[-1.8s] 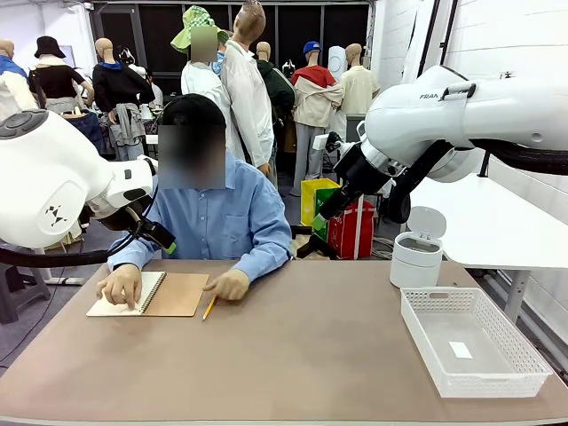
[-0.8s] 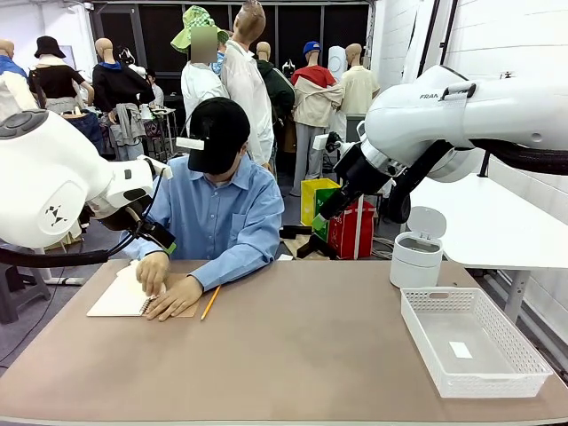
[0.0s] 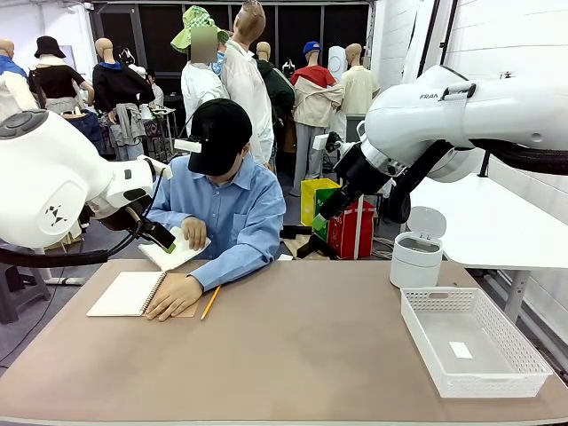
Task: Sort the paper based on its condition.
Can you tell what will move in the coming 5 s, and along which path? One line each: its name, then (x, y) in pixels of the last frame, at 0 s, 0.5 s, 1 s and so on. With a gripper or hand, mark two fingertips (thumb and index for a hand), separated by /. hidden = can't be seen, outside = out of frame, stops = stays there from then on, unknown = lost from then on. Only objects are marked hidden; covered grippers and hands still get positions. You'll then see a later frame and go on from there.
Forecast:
white sheet of paper: (174, 248) (180, 230) (172, 238) (165, 247) (164, 246) (171, 247) (179, 247) (185, 239) (176, 241) hidden (184, 246)
hand on the left: (203, 241)/(201, 248) (195, 211)/(191, 217) (176, 225)/(173, 231) (156, 238)/(156, 245) (150, 244)/(146, 250) (161, 242)/(161, 253) (172, 241)/(176, 256) (184, 227)/(195, 253) (176, 233)/(183, 250) (182, 231)/(189, 242) (179, 220)/(184, 237)
hand on the right: (158, 296)/(145, 314) (158, 296)/(145, 314) (165, 280)/(155, 294) (172, 265)/(165, 273) (186, 255)/(168, 263) (181, 243)/(168, 250) (177, 231)/(169, 238) (183, 219)/(184, 231) (169, 227)/(167, 235) (176, 226)/(172, 234) (178, 238)/(175, 247)

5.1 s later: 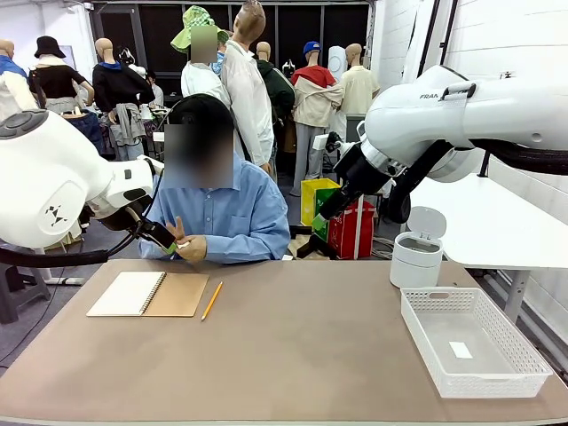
white sheet of paper: (184, 246) (189, 246) (241, 279) (293, 312) (316, 334) stops
orange pencil: (212, 301) (212, 301) (212, 301) (212, 301) (212, 301) (212, 301) (207, 295) (182, 266) (141, 257) (103, 263) (114, 280)
hand on the left: (178, 217)/(182, 236) (184, 239)/(174, 259) (183, 242)/(178, 258) (182, 246)/(181, 258) (183, 248)/(185, 257) (184, 248)/(187, 256) (184, 248)/(186, 257) (174, 250)/(173, 262) (148, 260)/(149, 271) (121, 275)/(125, 284) (127, 290)/(131, 299)
hand on the right: (178, 241)/(176, 250) (184, 233)/(181, 248) (207, 239)/(210, 254) (229, 244)/(238, 260) (231, 251)/(240, 262) (224, 262)/(235, 269) (212, 273)/(228, 278) (189, 253)/(192, 259) (168, 261)/(162, 270) (152, 281)/(141, 296) (155, 277)/(139, 301)
robot's right gripper: (333, 215)/(315, 226) (333, 215)/(315, 226) (333, 215)/(315, 226) (333, 215)/(315, 226) (333, 215)/(315, 226) (333, 217)/(314, 228) (334, 244)/(315, 259) (334, 264)/(317, 282) (335, 268)/(318, 286) (335, 272)/(318, 290) (327, 300)/(312, 319)

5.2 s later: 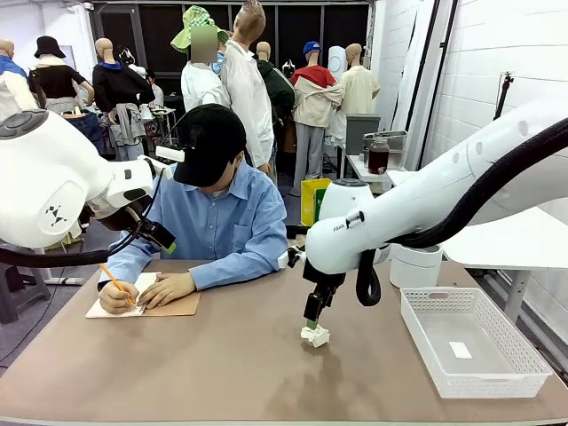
white sheet of paper: (315, 335) (315, 335) (315, 335) (315, 335) (316, 335) (318, 337) (321, 337) (332, 326) (363, 285) (380, 259) (384, 250)
hand on the left: (130, 296)/(133, 304) (130, 296)/(134, 305) (129, 296)/(133, 305) (129, 296)/(132, 305) (128, 296)/(130, 304) (126, 296)/(128, 304) (124, 297)/(127, 305) (123, 296)/(126, 305) stops
robot's right gripper: (326, 306)/(310, 326) (322, 316)/(307, 336) (320, 322)/(305, 341) (323, 325)/(308, 344) (321, 328)/(308, 343) (318, 333)/(310, 343) (319, 335)/(311, 343) (327, 328)/(322, 334) (362, 281)/(356, 287) (383, 249)/(377, 255) (381, 248)/(376, 253)

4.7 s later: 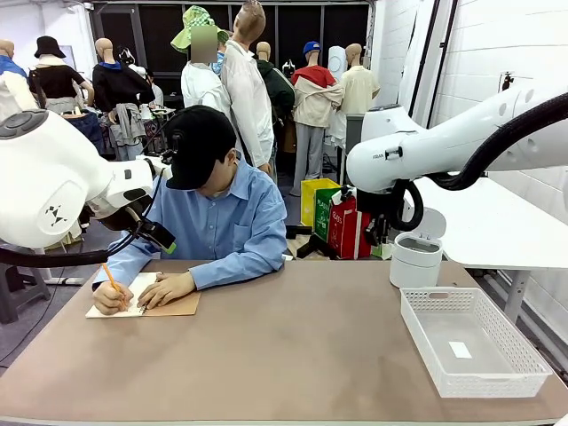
white sheet of paper: (384, 250) (384, 249) (406, 239) (418, 232) (421, 230) (420, 230) (417, 236) (416, 238) (415, 239) hidden hidden
orange pencil: (115, 287) (109, 288) (108, 287) (106, 286) stops
hand on the left: (122, 296)/(123, 305) (118, 296)/(121, 305) (117, 296)/(119, 305) (115, 296)/(117, 304) (115, 298)/(115, 306) (115, 300)/(115, 308) (115, 301)/(115, 309) (115, 301)/(115, 309) (115, 301)/(115, 309) (113, 300)/(113, 308) (111, 300)/(110, 308)
robot's right gripper: (382, 249)/(376, 255) (382, 248)/(376, 253) (404, 238)/(399, 243) (419, 228)/(414, 234) (420, 226)/(415, 232) (419, 226)/(414, 232) (415, 233)/(410, 239) (415, 236)/(410, 242) (415, 236)/(409, 245) (421, 225)/(409, 244) (415, 224)/(402, 243)

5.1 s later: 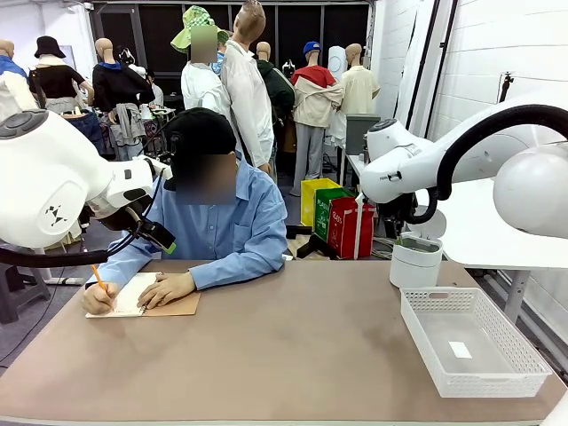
orange pencil: (102, 288) (103, 288) (103, 288) (101, 288) (100, 284) (98, 281) (97, 280) (96, 280) (95, 282) (93, 283) (91, 284)
robot's right gripper: (413, 225)/(400, 244) (411, 225)/(398, 244) (412, 225)/(399, 244) (407, 224)/(393, 242) (371, 218)/(355, 236) (352, 230)/(337, 250) (352, 233)/(338, 252) (348, 233)/(331, 251) (351, 229)/(331, 248) (347, 224)/(327, 242) (347, 224)/(328, 241)

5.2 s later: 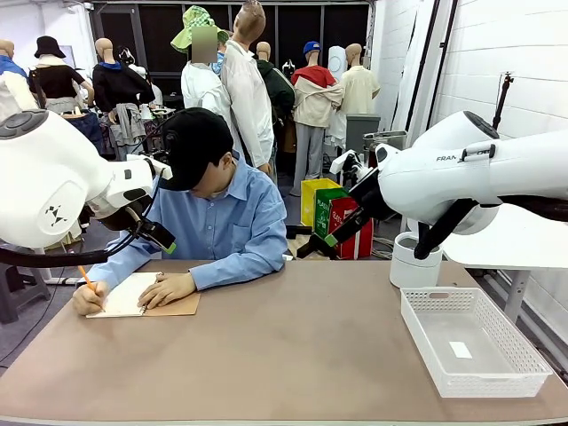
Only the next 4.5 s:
hand on the left: (99, 300)/(99, 309) (98, 300)/(98, 309) (97, 300)/(97, 309) (96, 300)/(96, 309) (94, 300)/(94, 309) (93, 300)/(93, 309) (92, 300)/(92, 309) (91, 301)/(90, 309) (89, 301)/(88, 309) (86, 296)/(82, 301)

